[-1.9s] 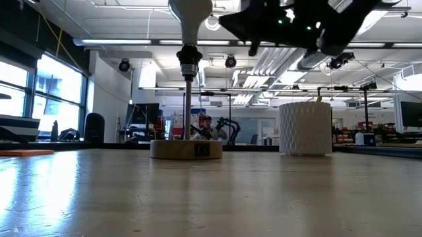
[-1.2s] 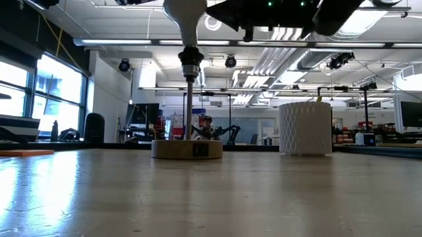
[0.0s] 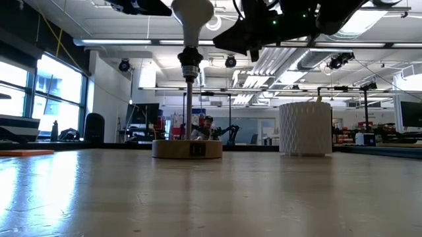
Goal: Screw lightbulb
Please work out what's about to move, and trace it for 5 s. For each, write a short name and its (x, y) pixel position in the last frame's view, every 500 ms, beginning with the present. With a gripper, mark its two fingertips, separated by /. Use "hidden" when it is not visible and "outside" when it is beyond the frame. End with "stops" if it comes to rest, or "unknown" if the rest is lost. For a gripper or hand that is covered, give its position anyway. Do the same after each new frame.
robot's left gripper: (171, 12)/(171, 12) outside (173, 4)/(173, 4) outside (173, 10)/(173, 10) (168, 0)/(168, 0) (165, 16)/(165, 16) (173, 14)/(173, 14) outside (167, 17)/(167, 17) (172, 13)/(172, 13)
robot's right gripper: (214, 43)/(215, 46) (219, 21)/(220, 24) (213, 16)/(213, 16) (222, 12)/(222, 12) outside (217, 17)/(217, 17) (214, 4)/(214, 4) (215, 8)/(215, 8) (216, 20)/(216, 20) (211, 9)/(211, 9) (213, 6)/(213, 6)

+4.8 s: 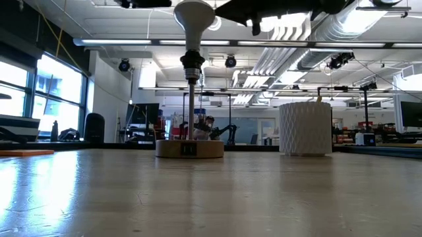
robot's left gripper: (171, 4)/(171, 4) (166, 16)/(166, 16) (176, 18)/(176, 18) (173, 6)/(173, 6) (169, 23)/(169, 23) (173, 28)/(173, 28) (176, 9)/(176, 9) (165, 23)/(165, 23) (166, 25)/(166, 25) (176, 17)/(176, 17) (181, 7)/(181, 7)
robot's right gripper: (215, 14)/(215, 14) (219, 2)/(219, 2) (216, 8)/(216, 8) (225, 20)/(225, 20) (220, 3)/(220, 3) outside (226, 24)/(226, 24) (221, 13)/(221, 13) outside (215, 4)/(215, 4) (220, 23)/(220, 23)

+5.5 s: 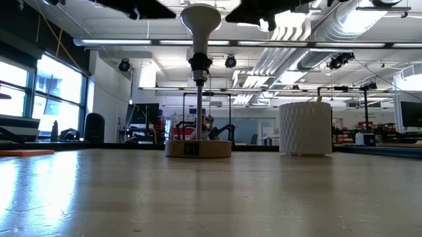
robot's left gripper: (175, 18)/(175, 18) (172, 28)/(172, 28) (179, 3)/(179, 3) (174, 13)/(174, 13) (171, 28)/(171, 28) (177, 5)/(177, 5) (161, 31)/(161, 31) (177, 18)/(177, 18) (171, 34)/(171, 34) (177, 11)/(177, 11) (171, 13)/(171, 13)
robot's right gripper: (226, 20)/(226, 20) (214, 3)/(214, 3) (219, 14)/(219, 14) (227, 14)/(227, 14) outside (227, 28)/(227, 28) (218, 5)/(218, 5) (228, 26)/(228, 26) (218, 2)/(218, 2) (215, 14)/(215, 14) (224, 21)/(224, 21)

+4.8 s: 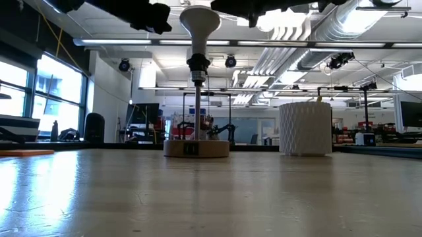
robot's left gripper: (171, 28)/(171, 28) (174, 13)/(174, 13) (167, 25)/(167, 25) (173, 15)/(173, 15) (173, 24)/(173, 24) (176, 33)/(176, 33) (174, 12)/(174, 12) (178, 31)/(178, 31) (179, 14)/(179, 14) (179, 29)/(179, 29) (180, 16)/(180, 16)
robot's right gripper: (212, 6)/(212, 6) (218, 21)/(218, 21) (225, 17)/(225, 17) (219, 24)/(219, 24) (226, 15)/(226, 15) outside (222, 21)/(222, 21) (210, 2)/(210, 2) (222, 21)/(222, 21) (214, 2)/(214, 2) (219, 20)/(219, 20)

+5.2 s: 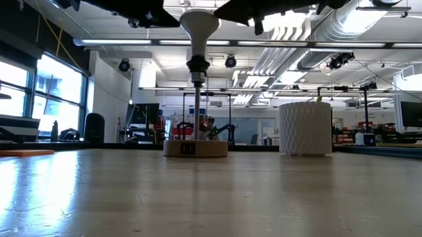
robot's left gripper: (180, 26)/(180, 26) (174, 25)/(174, 25) (179, 29)/(179, 29) (176, 22)/(176, 22) (177, 29)/(177, 29) (178, 14)/(178, 14) (178, 37)/(178, 37) (178, 22)/(178, 22) (173, 37)/(173, 37) (158, 69)/(158, 69) (162, 60)/(162, 60)
robot's right gripper: (215, 17)/(215, 17) (223, 18)/(223, 18) (214, 21)/(214, 21) (225, 24)/(225, 24) (213, 10)/(213, 10) (224, 20)/(224, 20) (211, 1)/(211, 1) (219, 20)/(219, 20) (211, 0)/(211, 0) (218, 38)/(218, 38) (187, 25)/(187, 25)

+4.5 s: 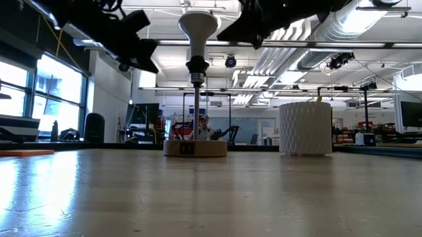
white lightbulb: (198, 31) (198, 31) (198, 32) (199, 33) (202, 32) (205, 31) (207, 30) (207, 31) (206, 31) (206, 31) (202, 34)
lamp with round wooden base: (196, 114) (196, 114) (196, 114) (197, 114) (200, 114) (203, 114) (205, 113) (205, 113) (204, 113) (204, 113) (200, 114)
robot's left gripper: (158, 69)/(158, 69) (162, 60)/(162, 60) (161, 47)/(161, 47) (175, 36)/(175, 36) (184, 33)/(184, 33) (188, 21)/(188, 21) (177, 25)/(177, 25) (187, 16)/(187, 16) (181, 28)/(181, 28) (186, 8)/(186, 8) (181, 27)/(181, 27)
robot's right gripper: (218, 38)/(218, 38) (187, 25)/(187, 25) outside (227, 24)/(227, 24) (220, 11)/(220, 11) (218, 27)/(218, 27) (229, 13)/(229, 13) (228, 32)/(228, 32) (226, 13)/(226, 13) (233, 36)/(233, 36) (224, 18)/(224, 18)

